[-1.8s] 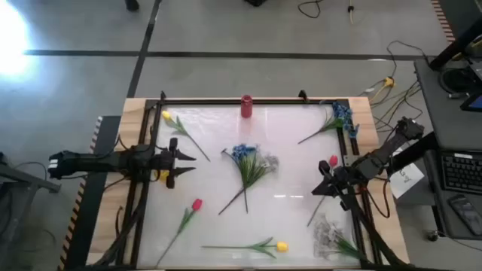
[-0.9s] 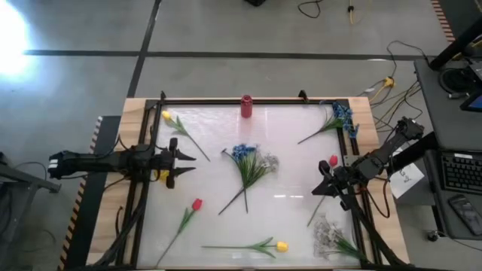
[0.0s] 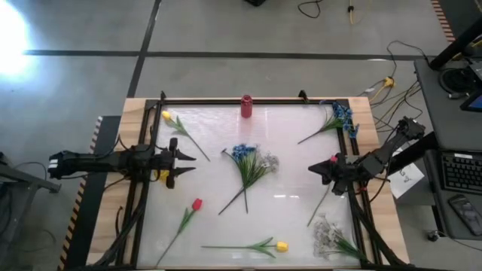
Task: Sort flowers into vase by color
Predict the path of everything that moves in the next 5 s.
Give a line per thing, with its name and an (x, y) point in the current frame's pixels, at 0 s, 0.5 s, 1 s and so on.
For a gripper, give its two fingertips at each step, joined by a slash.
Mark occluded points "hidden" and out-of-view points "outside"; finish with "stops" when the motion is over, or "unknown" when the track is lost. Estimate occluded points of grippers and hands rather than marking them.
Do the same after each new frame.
blue flower bunch: (242, 166) (242, 166) (242, 166) (242, 166) (242, 166) (242, 166) (241, 165) (240, 164) (236, 119) (221, 69) (229, 59)
robot's left gripper: (196, 161)/(195, 168) (196, 161)/(195, 168) (196, 161)/(195, 168) (196, 161)/(195, 168) (196, 161)/(195, 168) (196, 161)/(195, 168) (193, 154)/(191, 158) (191, 147)/(190, 152) (184, 134)/(185, 139) (192, 133)/(194, 138) (203, 136)/(206, 140)
robot's right gripper: (306, 172)/(306, 172) (306, 177)/(306, 177) (308, 169)/(308, 169) (305, 158)/(305, 158) (274, 172)/(275, 172) (247, 178)/(250, 175) (238, 171)/(244, 167) (238, 167)/(239, 166) (234, 120)/(234, 120) (226, 76)/(226, 76) (237, 59)/(237, 59)

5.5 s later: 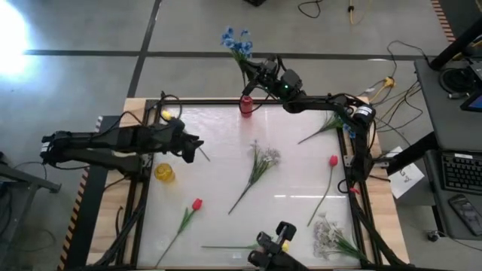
blue flower bunch: (237, 50) (237, 55) (240, 69) (243, 81) stops
robot's left gripper: (199, 138)/(203, 142) (200, 145)/(204, 149) (191, 140)/(195, 143) (170, 125)/(176, 126) (165, 113)/(171, 113) (171, 124)/(177, 125) (190, 137)/(194, 140) (209, 157)/(210, 163) (215, 177)/(216, 183) (222, 198)/(224, 204) (220, 207)/(221, 214)
robot's right gripper: (242, 60)/(242, 60) (240, 65)/(240, 65) (243, 76)/(244, 74) (243, 87)/(247, 82) (256, 101)/(262, 94) (262, 129)/(269, 122) (270, 176)/(279, 170) (279, 200)/(286, 190) (298, 219)/(301, 206) (308, 230)/(311, 217) (302, 178)/(312, 174)

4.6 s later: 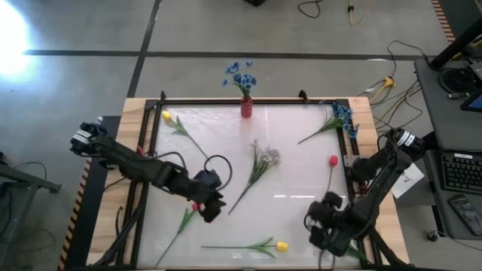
blue flower bunch: (335, 122) (335, 122) (335, 122) (335, 122) (332, 121) (311, 96) (288, 72) (269, 63) (262, 53) (259, 58) (256, 62)
robot's left gripper: (223, 199)/(225, 205) (217, 205)/(219, 212) (212, 195)/(213, 202) (218, 177)/(220, 183) (217, 172)/(220, 177) (210, 170)/(212, 176) (199, 157)/(202, 163) (198, 143)/(202, 148) (199, 140)/(203, 145) stops
robot's right gripper: (310, 224)/(315, 211) (299, 167)/(310, 164) (310, 136)/(322, 141) (324, 121)/(332, 128) (324, 126)/(328, 129) (307, 105)/(308, 105) (281, 86)/(281, 86) (265, 70)/(265, 70) (251, 63)/(251, 63) (248, 68)/(248, 68) (247, 73)/(247, 72)

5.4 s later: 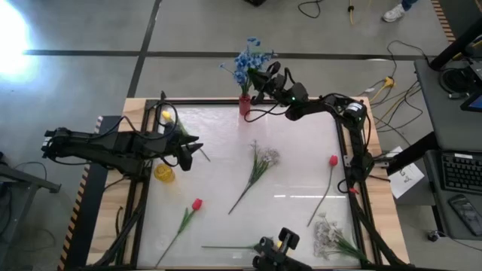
blue flower bunch: (254, 65) (251, 66) (248, 67) (246, 69) (246, 73) (245, 78) stops
robot's left gripper: (199, 138)/(202, 144) (199, 138)/(202, 144) (200, 139)/(204, 145) (200, 139)/(204, 145) (195, 135)/(199, 141) (194, 136)/(198, 141) (194, 134)/(198, 140) (184, 134)/(189, 137) (170, 132)/(175, 129) (170, 127)/(176, 124) (181, 124)/(184, 123)
robot's right gripper: (248, 71)/(248, 70) (246, 74)/(246, 73) (244, 74)/(244, 74) (243, 79)/(243, 79) (241, 86)/(242, 86) (239, 93)/(241, 89) (245, 101)/(248, 95) (262, 108)/(267, 98) (268, 116)/(274, 106) (269, 115)/(276, 105) (270, 109)/(277, 99)

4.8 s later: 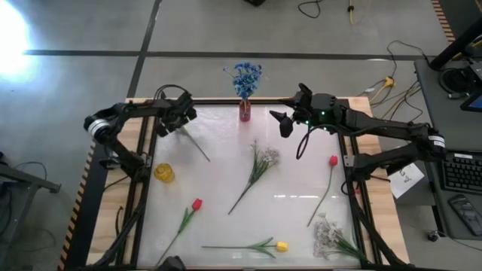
yellow tulip: (182, 129) (188, 123) (196, 111) (184, 129) (152, 150) (142, 149) (144, 148) (148, 149) (150, 150) (152, 151) (156, 155)
robot's left gripper: (176, 127)/(181, 124) (186, 118)/(186, 118) (201, 98)/(201, 98) (188, 134)/(188, 134) (161, 151)/(161, 151) (151, 150)/(151, 150) (151, 149)/(151, 149) (156, 149)/(156, 149) (167, 151)/(167, 151) (159, 152)/(159, 152) (159, 156)/(159, 156)
robot's right gripper: (270, 111)/(277, 100) (271, 104)/(277, 95) (269, 111)/(273, 104) (263, 129)/(264, 124) (250, 139)/(253, 133) (239, 140)/(242, 134) (239, 147)/(242, 141) (239, 148)/(242, 142) (241, 155)/(244, 147) stops

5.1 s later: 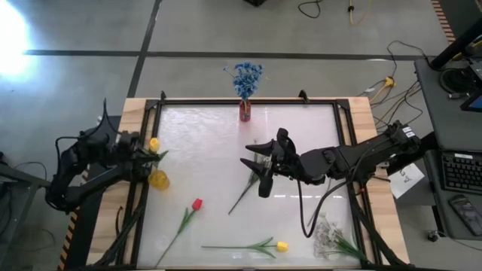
robot's left gripper: (159, 158)/(159, 158) (161, 153)/(161, 153) (152, 163)/(152, 163) (138, 176)/(135, 184) (134, 179)/(131, 186) (114, 185)/(109, 193) (113, 174)/(106, 181) (109, 122)/(99, 130) (124, 131)/(110, 143) (129, 190)/(117, 202) (144, 212)/(140, 225)
robot's right gripper: (241, 158)/(245, 147) (241, 159)/(245, 147) (241, 160)/(246, 148) (241, 160)/(246, 148) (244, 167)/(250, 151) (252, 188)/(256, 170) (251, 166)/(261, 151) (236, 161)/(248, 154) (253, 158)/(266, 157) (256, 174)/(268, 174) (260, 170)/(273, 169)

